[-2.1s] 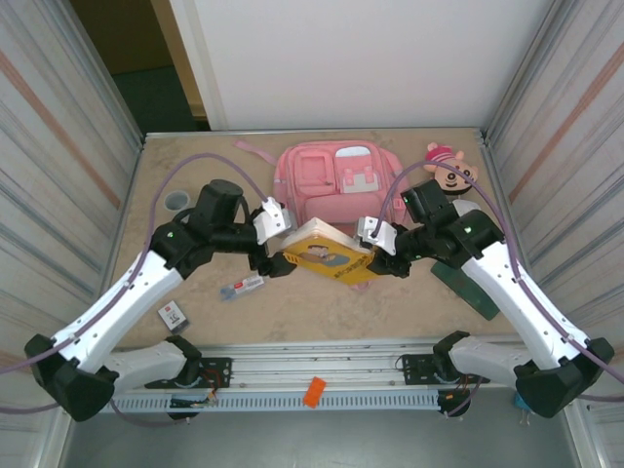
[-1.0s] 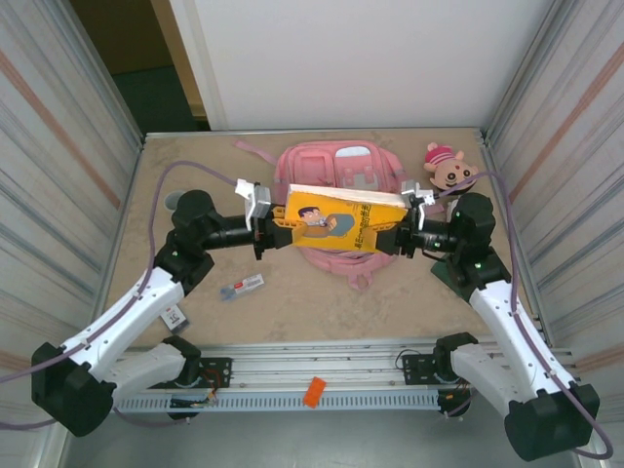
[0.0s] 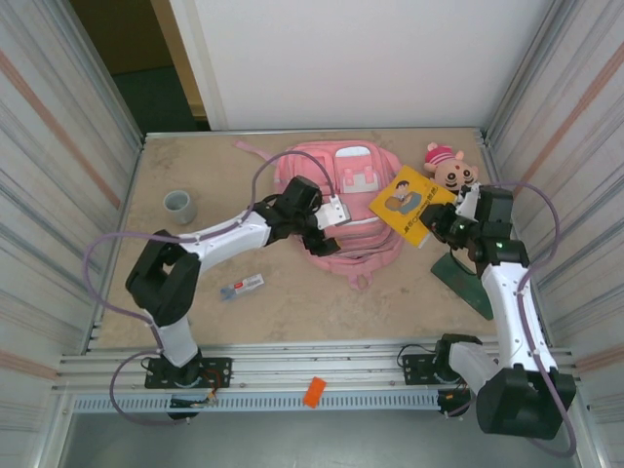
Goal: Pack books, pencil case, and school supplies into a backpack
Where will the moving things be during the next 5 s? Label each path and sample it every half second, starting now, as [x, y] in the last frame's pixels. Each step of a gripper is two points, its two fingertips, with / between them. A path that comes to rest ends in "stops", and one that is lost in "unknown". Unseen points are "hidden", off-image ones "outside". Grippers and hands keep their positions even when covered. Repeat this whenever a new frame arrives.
yellow book: [411, 206] [411, 216] [405, 214] [419, 217] [377, 234] [341, 224] [319, 206] [315, 205] [318, 208] hidden hidden
pink backpack: [341, 206] [336, 208] [311, 219] [313, 213] [315, 215] [316, 215] [316, 215] [316, 215] [315, 216] stops
robot's left gripper: [329, 213]/[339, 242] [336, 227]/[339, 235] [316, 240]/[316, 240] [313, 200]/[313, 201] [309, 187]/[310, 188] [308, 180]/[308, 180] [307, 178]/[307, 178] [306, 177]/[306, 177] [307, 186]/[308, 186] [325, 250]/[328, 254] [285, 196]/[304, 208]
robot's right gripper: [419, 214]/[422, 216] [419, 225]/[422, 228] [414, 222]/[417, 225] [438, 229]/[441, 233] [390, 247]/[392, 251] [352, 232]/[353, 236] [325, 206]/[327, 209] [325, 215]/[335, 232] [369, 223]/[383, 238] [375, 227]/[394, 231] [343, 273]/[356, 247]

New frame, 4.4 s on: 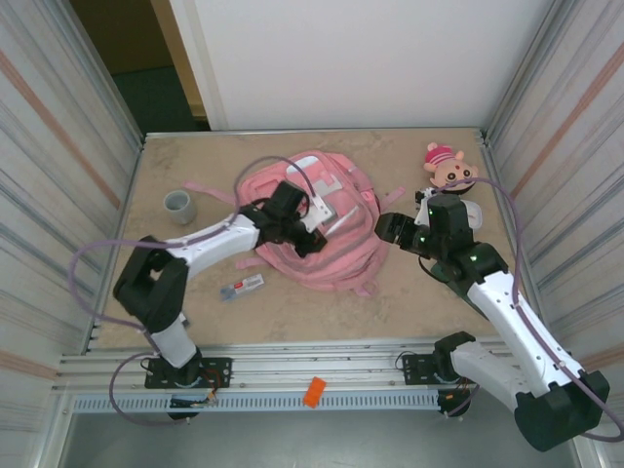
pink backpack: [313, 219] [312, 219] [311, 218] [309, 216] [314, 199] [315, 196] [315, 196] [312, 194] [307, 196] [305, 199] [308, 203]
robot's left gripper: [326, 240]/[326, 241] [304, 211]/[320, 225] [253, 225]/[273, 231] [241, 232]/[262, 234] [243, 228]/[261, 229] [253, 241]/[269, 243] [275, 230]/[280, 233] [282, 230]/[283, 231] [300, 238]/[301, 239] [305, 238]/[306, 239] [296, 238]/[296, 238]
robot's right gripper: [377, 224]/[395, 231] [350, 262]/[368, 241] [334, 285]/[336, 255] [333, 269]/[333, 268] [338, 206]/[338, 204] [338, 205]/[338, 204] [338, 205]/[338, 203] [335, 201]/[336, 200] [334, 209]/[335, 208] [336, 224]/[350, 212] [371, 234]/[384, 254]

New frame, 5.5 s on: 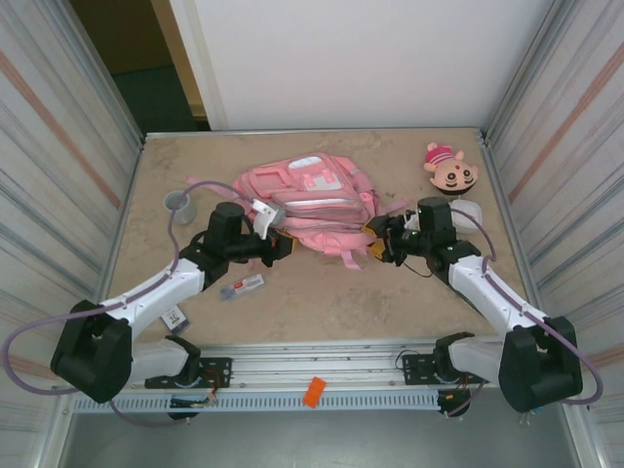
pink backpack: [308, 203] [310, 203] [315, 204] [319, 212] [320, 214] [320, 213] [323, 213] [322, 214] [324, 213] [324, 214] [322, 219]
robot's left gripper: [297, 239]/[298, 240] [307, 239]/[308, 239] [314, 243]/[325, 259] [273, 210]/[290, 239] [287, 228]/[293, 259] [293, 231]/[295, 241] [296, 239]/[296, 239] [287, 228]/[297, 257] [304, 226]/[309, 259] [308, 241]/[309, 244] [315, 247]/[317, 249]
robot's right gripper: [362, 230]/[366, 244] [354, 230]/[355, 232] [365, 223]/[366, 225] [369, 231]/[370, 232] [369, 227]/[371, 228] [373, 223]/[374, 224] [381, 225]/[382, 226] [378, 222]/[380, 223] [378, 221]/[379, 222] [383, 220]/[387, 223] [391, 217]/[407, 217]

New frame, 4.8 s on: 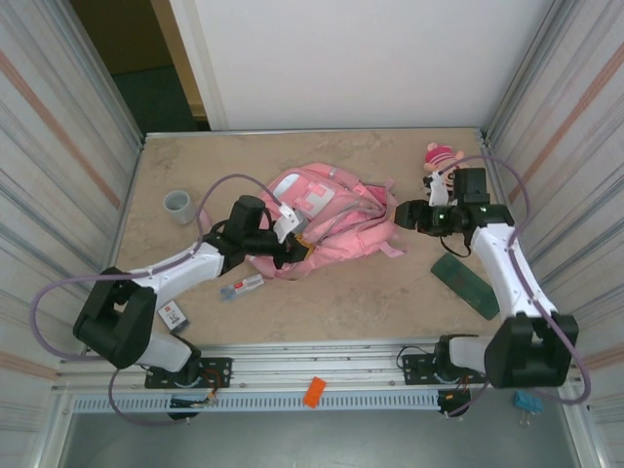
robot's right gripper: [392, 217]/[405, 220] [355, 239]/[370, 238] [319, 247]/[334, 247] [327, 239]/[333, 239] [335, 239]/[335, 239] [337, 237]/[338, 237] [335, 235]/[343, 234] [330, 238]/[344, 236] [324, 238]/[339, 237] [324, 238]/[333, 238] [331, 235]/[331, 235]

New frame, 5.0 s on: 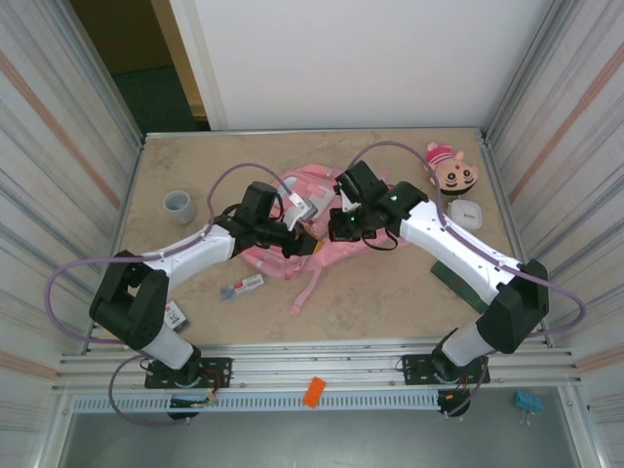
robot's left gripper: [322, 242]/[323, 244] [321, 245]/[322, 247] [320, 246]/[321, 248] [310, 245]/[317, 256] [269, 247]/[284, 247] [267, 243]/[282, 236] [267, 224]/[280, 214] [288, 264]/[298, 252] [299, 258]/[306, 248] [296, 247]/[304, 235] [306, 247]/[306, 247]
robot's right gripper: [331, 235]/[331, 235] [329, 240]/[334, 239] [333, 240]/[333, 240] [339, 255]/[339, 255] [339, 264]/[339, 264] [325, 271]/[325, 271] [317, 268]/[317, 268] [312, 269]/[312, 269] stops

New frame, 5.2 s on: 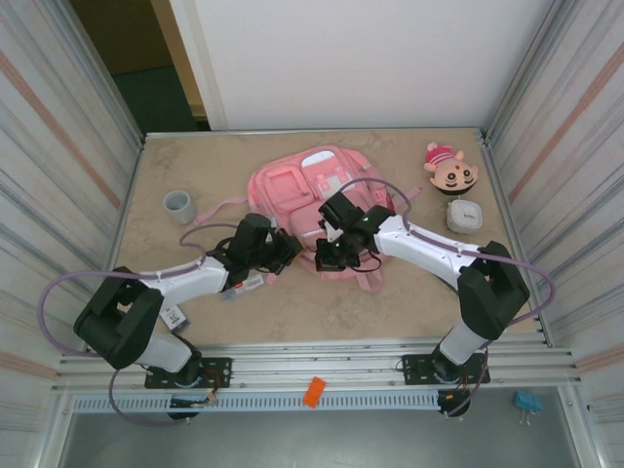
pink backpack: [320, 211] [312, 213] [310, 215] [310, 215] [310, 215] [310, 215] [310, 215] [308, 218] [306, 222] stops
robot's left gripper: [303, 246]/[303, 246] [277, 239]/[277, 239] [270, 231]/[288, 234] [304, 235]/[312, 258] [308, 252]/[309, 257] [296, 251]/[297, 259] [317, 245]/[319, 261] [314, 256]/[314, 256] [297, 261]/[298, 265] [317, 250]/[321, 272] [322, 261]/[322, 262]
robot's right gripper: [319, 269]/[319, 270] [341, 264]/[341, 264] [329, 266]/[329, 266] [325, 267]/[325, 267] [329, 262]/[329, 262] [341, 258]/[342, 258] [338, 258]/[338, 258] [343, 257]/[344, 257] stops

